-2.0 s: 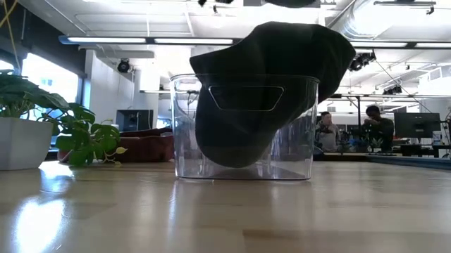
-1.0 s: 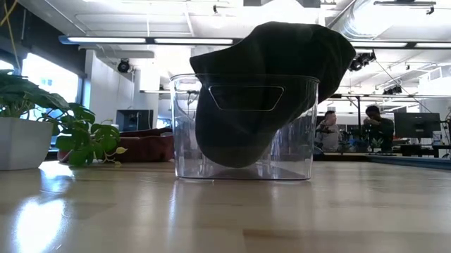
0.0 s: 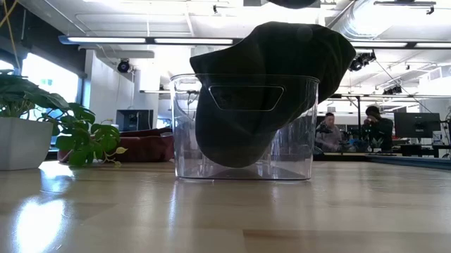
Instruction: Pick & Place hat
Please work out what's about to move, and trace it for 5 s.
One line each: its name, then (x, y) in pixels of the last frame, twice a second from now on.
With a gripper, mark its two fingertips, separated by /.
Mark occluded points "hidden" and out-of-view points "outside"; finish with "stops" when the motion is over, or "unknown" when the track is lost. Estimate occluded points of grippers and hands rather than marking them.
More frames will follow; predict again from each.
dark green baseball cap: (290, 1) (289, 1) (289, 2) (279, 5) (245, 19) (235, 37) (226, 54) (228, 60) (231, 69) (229, 86) (234, 93)
robot's left gripper: outside outside outside outside outside outside (236, 24)/(236, 24) (245, 24)/(245, 24) (239, 51)/(239, 51) (236, 58)/(236, 58) (242, 73)/(245, 70)

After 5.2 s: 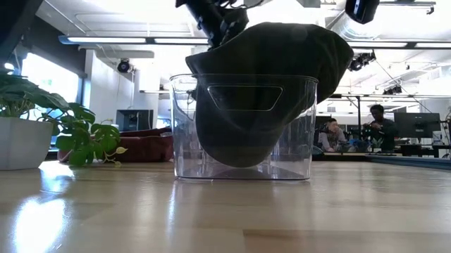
dark green baseball cap: (236, 94) (237, 94) (238, 94) (238, 94) (239, 92) (242, 82) (247, 69) (243, 66) (239, 69) stops
robot's left gripper: (241, 70)/(247, 64) (217, 34)/(219, 26) (195, 39)/(195, 38) (197, 41)/(198, 40) (198, 40)/(198, 40) (199, 14)/(199, 14) outside (229, 22)/(227, 13) (225, 15)/(225, 14) (225, 14)/(225, 14) (223, 8)/(223, 8)
robot's right gripper: outside (279, 19)/(281, 34) (259, 39)/(259, 42) (239, 70)/(239, 83) (238, 66)/(232, 86) (241, 47)/(240, 49) (250, 4)/(249, 7) outside/(250, 1) (263, 4)/(262, 8) outside outside

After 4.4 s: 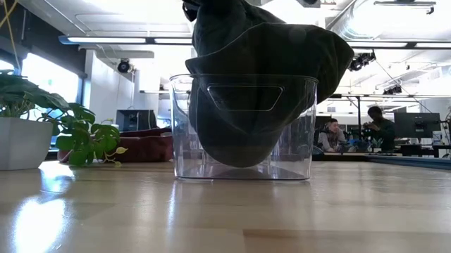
dark green baseball cap: (264, 87) (264, 87) (264, 87) (264, 87) (264, 87) (264, 88) (264, 88) (264, 89) (264, 89) (249, 89) (240, 89)
dark green baseball cap: (238, 69) (239, 68) (241, 67) (246, 64) (244, 73) (243, 80) (243, 86) (243, 91) (220, 83) (201, 84) (185, 84)
clear plastic bin: (243, 126) (243, 126) (243, 126) (243, 126) (243, 126) (243, 126) (243, 126) (243, 126) (243, 126) (229, 126) (221, 125)
robot's left gripper: (225, 16)/(225, 15) (223, 8)/(223, 8) (225, 16)/(225, 16) (213, 10)/outside (224, 30)/(218, 21) (193, 49)/(193, 42) (190, 42)/(194, 34) (197, 42)/(203, 33) (189, 50)/(195, 43) (197, 35)/(205, 24) (202, 61)/(209, 57)
robot's right gripper: outside outside (255, 16)/(250, 16) outside/(253, 1) (255, 12)/(254, 14) (238, 48)/(237, 48) (234, 58)/(234, 58) (242, 44)/(242, 43) (271, 30)/(267, 37) (258, 76)/(259, 76) (269, 60)/(269, 60)

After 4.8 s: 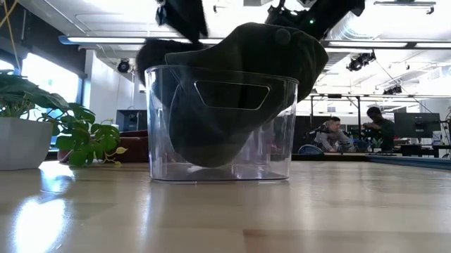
dark green baseball cap: (190, 84) (178, 83) (166, 82) (156, 81) (156, 81) (156, 82) (167, 73) (191, 73) (203, 89) (203, 97) (205, 106)
robot's left gripper: (199, 44)/(205, 35) (231, 60)/(239, 55) (233, 45)/(240, 37) outside outside (115, 56)/(98, 58) (125, 65)/(123, 65) (196, 1)/(196, 0) (195, 40)/(195, 40) (190, 42)/(190, 42) (206, 71)/(207, 68)
robot's right gripper: (261, 79)/(261, 79) (288, 26)/(288, 26) (291, 7)/(291, 7) outside outside outside outside outside outside outside outside

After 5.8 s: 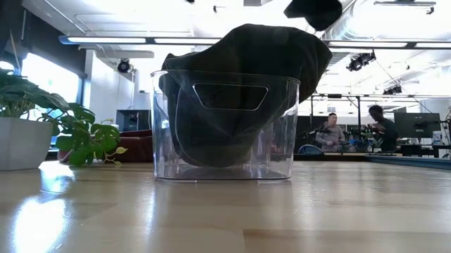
dark green baseball cap: (244, 89) (244, 89) (229, 84) (217, 92) (216, 103) (216, 103) (227, 104) (240, 105) (248, 105) (247, 105) (240, 105)
dark green baseball cap: (208, 110) (208, 110) (208, 110) (209, 111) (209, 111) (209, 111) (221, 111) (234, 112) (242, 112) (241, 112) (234, 112)
clear plastic bin: (225, 126) (225, 126) (225, 126) (225, 126) (225, 126) (225, 126) (233, 126) (243, 127) (252, 127) (251, 127) (247, 127)
robot's left gripper: (193, 4)/outside outside (140, 19)/(144, 12) (149, 12)/(154, 4) (128, 21)/(135, 14) (120, 45)/(121, 45) (142, 114)/(142, 114) (187, 117)/(187, 117) (142, 115)/(142, 115) (85, 94)/(85, 94) (116, 52)/(116, 52)
robot's right gripper: outside/(289, 12) (277, 46)/(274, 52) (241, 22)/(241, 23) (231, 45)/(231, 46) (234, 37)/(236, 44) (291, 12)/(296, 37) (313, 33)/(323, 53) (328, 24)/(336, 46) outside (341, 94)/(341, 94) (319, 111)/(319, 111)

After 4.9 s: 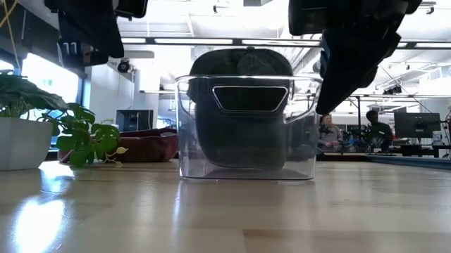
maroon baseball cap: (123, 146) (123, 146) (123, 146) (123, 146) (124, 145) (124, 142) (174, 60) (215, 5) (236, 2) (244, 2) (250, 1)
robot's left gripper: (116, 55)/(116, 55) (92, 38)/(92, 38) (137, 52)/(141, 47) (159, 112)/(165, 110) (165, 139)/(170, 141) (153, 131)/(154, 131) (181, 17)/(181, 17) outside outside outside outside
robot's right gripper: (321, 110)/(321, 110) (354, 64)/(354, 65) outside outside outside outside outside outside outside outside outside

